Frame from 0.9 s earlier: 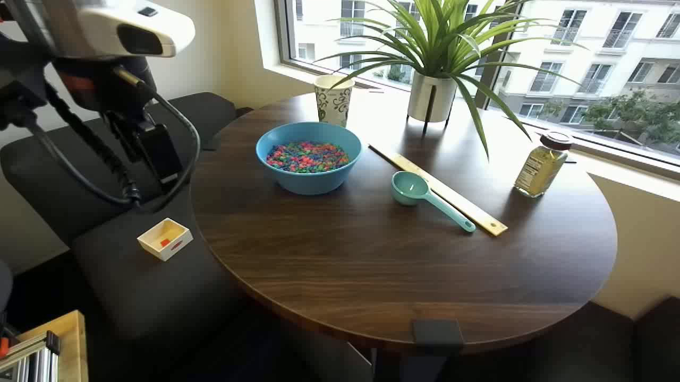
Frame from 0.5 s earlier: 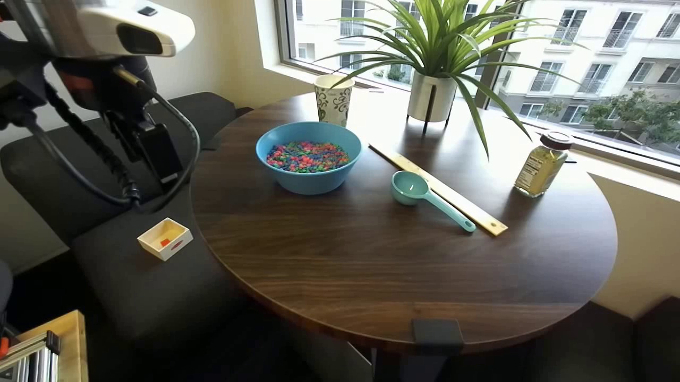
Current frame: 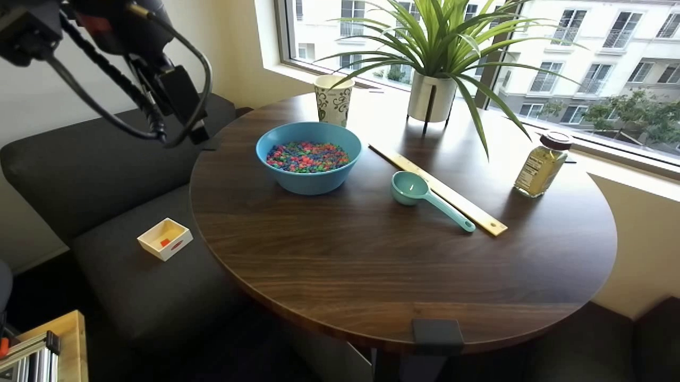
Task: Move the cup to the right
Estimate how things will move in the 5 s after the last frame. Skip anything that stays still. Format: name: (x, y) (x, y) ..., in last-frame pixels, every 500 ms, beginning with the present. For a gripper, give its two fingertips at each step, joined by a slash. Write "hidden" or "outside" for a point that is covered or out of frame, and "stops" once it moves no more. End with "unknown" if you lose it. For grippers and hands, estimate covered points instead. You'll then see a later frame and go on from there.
patterned paper cup: (334, 103) (334, 103) (334, 103) (334, 103) (332, 100) (324, 78) (315, 57) (315, 24) (392, 59) (418, 76) (446, 103)
gripper: (202, 142)/(174, 117) (262, 82)/(245, 62) (311, 74)/(302, 53) (328, 92)/(328, 70) (323, 101)/(327, 85) (330, 103)/(331, 99) (319, 67)/(319, 66) outside (381, 65)/(383, 63) (398, 73)/(400, 72) (459, 102)/(460, 101)

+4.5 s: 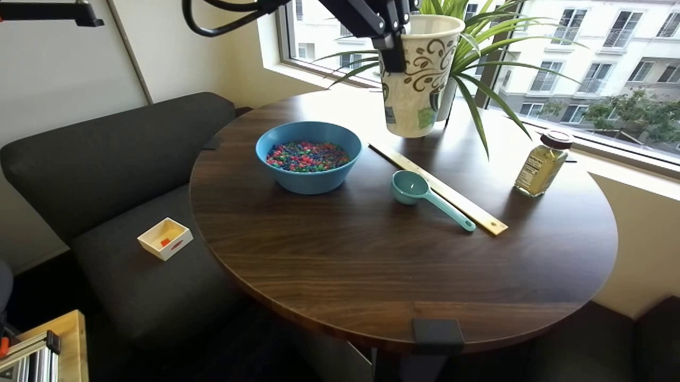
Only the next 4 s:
patterned paper cup: (416, 74) (444, 101) (471, 127) (492, 150) (491, 157) (502, 160) (500, 162) stops
gripper: (396, 72)/(398, 71) (458, 97)/(460, 95) (481, 131)/(482, 130) (479, 150)/(481, 149) (483, 156)/(484, 155) (492, 159)/(494, 158) (486, 157)/(502, 146) (462, 64)/(503, 49) outside

